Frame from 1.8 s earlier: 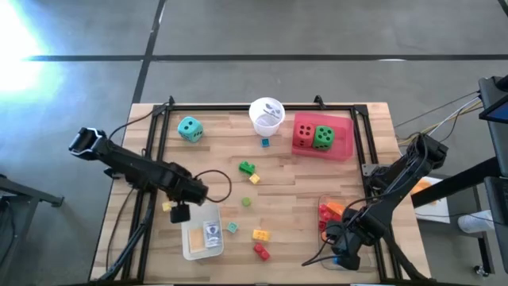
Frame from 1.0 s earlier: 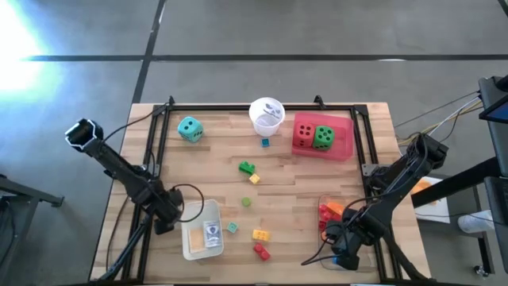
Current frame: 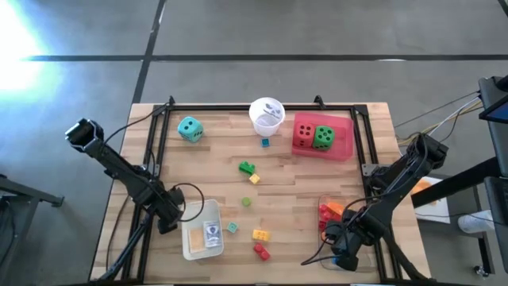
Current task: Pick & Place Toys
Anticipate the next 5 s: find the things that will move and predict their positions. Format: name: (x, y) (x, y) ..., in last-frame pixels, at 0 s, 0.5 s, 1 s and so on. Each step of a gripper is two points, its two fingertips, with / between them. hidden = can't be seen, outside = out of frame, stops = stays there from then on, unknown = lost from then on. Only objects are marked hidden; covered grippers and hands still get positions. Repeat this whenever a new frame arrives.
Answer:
robot's left gripper: (165, 205)/(169, 219) (167, 201)/(171, 216) (170, 202)/(174, 216) (171, 206)/(172, 214) (168, 206)/(169, 213) (171, 205)/(172, 212) (172, 197)/(173, 204) (201, 182)/(205, 188) (238, 160)/(238, 163) (248, 159)/(246, 161) (252, 162)/(250, 164)
robot's right gripper: (342, 256)/(346, 238) (339, 257)/(344, 239) (338, 258)/(343, 241) (337, 258)/(342, 241) (337, 258)/(342, 241) (321, 244)/(326, 227) (292, 207)/(298, 190) (267, 194)/(274, 175) (254, 187)/(257, 162) (242, 175)/(246, 158) (240, 170)/(243, 159)

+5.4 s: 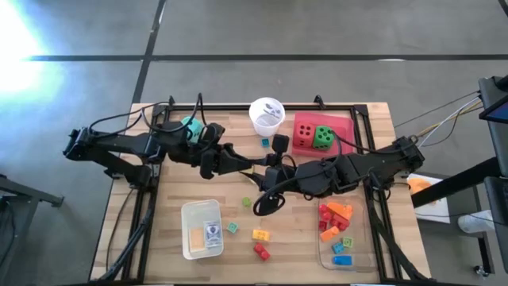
small yellow block: (248, 168) (265, 169) (298, 191) (324, 222) hidden hidden hidden hidden hidden hidden hidden
robot's left gripper: (254, 163)/(252, 165) (249, 162)/(246, 168) (233, 153)/(234, 161) (233, 152)/(234, 160) (233, 152)/(234, 160) (234, 151)/(235, 159) (236, 152)/(238, 160) (236, 152)/(238, 160) (236, 152)/(238, 160) (236, 152)/(238, 160) (222, 154)/(226, 162)
robot's right gripper: (241, 168)/(242, 162) (248, 168)/(249, 162) (303, 197)/(304, 193) (331, 223)/(333, 219) (331, 249)/(333, 246) (332, 252)/(335, 249) (329, 255)/(330, 251) (327, 254)/(329, 250) (326, 258)/(330, 247) (327, 259)/(333, 246) (324, 262)/(332, 249)

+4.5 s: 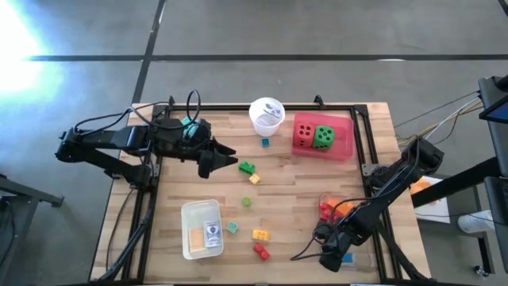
robot's left gripper: (236, 152)/(238, 160) (222, 154)/(226, 162) (203, 153)/(207, 162) (187, 152)/(190, 161) stops
robot's right gripper: (327, 259)/(333, 246) (324, 262)/(332, 249) (287, 236)/(295, 226) (267, 229)/(270, 219) (262, 241)/(263, 231) (258, 243)/(259, 233) (258, 244)/(260, 230) (259, 242)/(259, 225) (262, 240)/(263, 228) stops

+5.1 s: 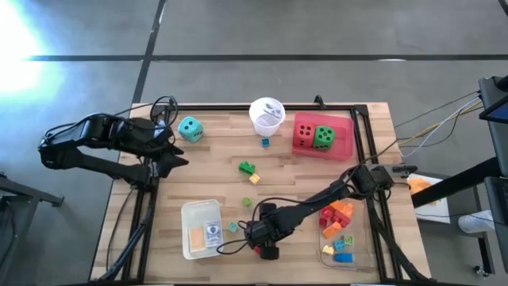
long yellow brick: hidden hidden hidden hidden (300, 215) (331, 228) (332, 237) (332, 235) (331, 235) (330, 238) (330, 241)
robot's right gripper: (262, 239)/(262, 227) (264, 237)/(264, 227) (265, 236)/(266, 229) (277, 236)/(278, 229) (303, 225)/(307, 218) (339, 237)/(344, 233) (336, 247)/(340, 243) (336, 246)/(339, 241) (336, 246)/(340, 241) (333, 249)/(342, 238) (335, 253)/(344, 241)

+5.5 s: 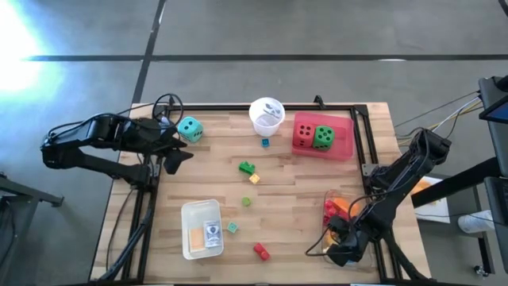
robot's left gripper: (187, 145)/(193, 155) (189, 140)/(197, 149) (185, 118)/(196, 123) (179, 111)/(192, 116) (177, 114)/(192, 124) (177, 114)/(191, 125) (181, 118)/(196, 129) (182, 122)/(196, 132) (183, 127)/(197, 137) (184, 128)/(196, 136) (193, 131)/(204, 135)
robot's right gripper: (333, 255)/(343, 242) (332, 259)/(343, 247) (320, 246)/(331, 234) (317, 239)/(328, 227) (316, 241)/(327, 230) (316, 242)/(326, 230) (316, 242)/(326, 230) (315, 242)/(326, 231) (315, 242)/(326, 231) (314, 241)/(324, 229) (296, 220)/(306, 210)

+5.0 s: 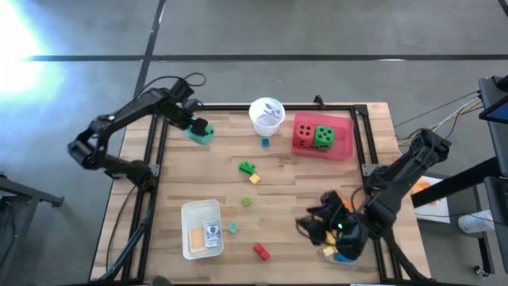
large teal die: (200, 131) (226, 126) (240, 124) (251, 123) (250, 122) (249, 121) (248, 121) (248, 124) (248, 126) (255, 118) (276, 108)
robot's left gripper: (193, 131)/(204, 135) (222, 126)/(225, 127) (239, 128)/(237, 123) (250, 130)/(247, 122) (251, 133)/(247, 126) (252, 135)/(247, 128) (251, 137)/(245, 130) (249, 135)/(242, 129) (246, 136)/(236, 133) (240, 135)/(226, 134) (235, 142)/(221, 142)
robot's right gripper: (296, 220)/(306, 210) (266, 187)/(275, 170) (261, 155)/(275, 136) (253, 139)/(269, 122) (245, 131)/(262, 115) (250, 127)/(257, 120) (249, 130)/(256, 123) (255, 134)/(261, 128) (257, 133)/(261, 129) (262, 128)/(266, 125) (276, 118)/(280, 115)

